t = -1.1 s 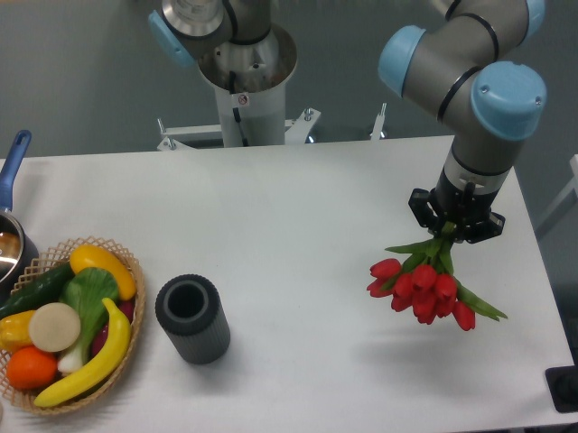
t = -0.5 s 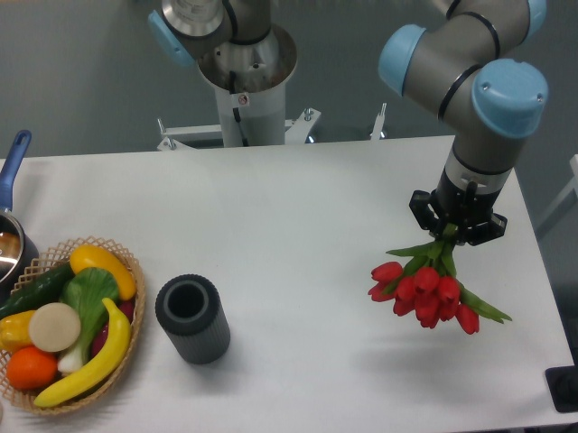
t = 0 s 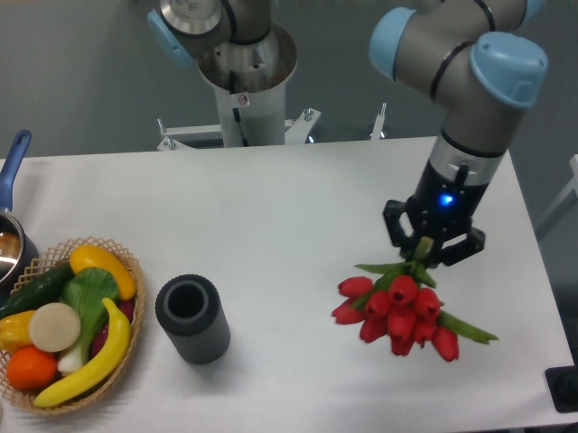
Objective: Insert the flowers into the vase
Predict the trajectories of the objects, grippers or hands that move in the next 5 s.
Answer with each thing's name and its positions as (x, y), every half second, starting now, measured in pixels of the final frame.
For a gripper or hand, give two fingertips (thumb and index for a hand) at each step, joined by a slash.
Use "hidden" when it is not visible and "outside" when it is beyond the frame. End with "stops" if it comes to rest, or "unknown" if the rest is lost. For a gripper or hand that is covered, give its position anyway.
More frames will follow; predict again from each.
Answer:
red tulip bouquet: (405, 305) (314, 333) (241, 309) (176, 283) (109, 274) (89, 263) (77, 266) (78, 272) (88, 281) (102, 286) (110, 287)
gripper: (413, 268)/(411, 268) (324, 316)/(323, 316) (261, 301)/(259, 300) (204, 293)/(203, 292) (139, 292)/(137, 290) (125, 283)/(121, 277) (110, 285)/(106, 279) (112, 290)/(108, 285) (119, 297)/(115, 292) (134, 299)/(131, 294) (142, 299)/(138, 293)

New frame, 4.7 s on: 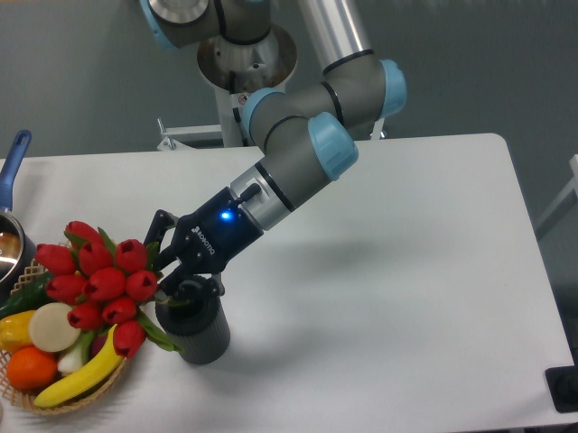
red tulip bouquet: (107, 288) (112, 287) (116, 287) (112, 287) (131, 284) (140, 262) (136, 246) (139, 245) (142, 249) (144, 252) (185, 288)
dark gray ribbed vase: (192, 319) (192, 316) (191, 312) (181, 294) (176, 287) (174, 283) (173, 281) (172, 281) (172, 281) (172, 281) (206, 309)
human hand: outside outside outside outside outside outside outside outside outside (147, 329)/(202, 307) (178, 330)/(242, 308)
gripper: (138, 300)/(134, 295) (144, 300)/(140, 293) (154, 307)/(137, 280) (177, 311)/(143, 262) (184, 308)/(149, 260) (191, 290)/(155, 243) (174, 257)/(138, 212) (188, 264)/(151, 223) (198, 259)/(160, 219) (295, 235)/(249, 214) (407, 245)/(357, 233)

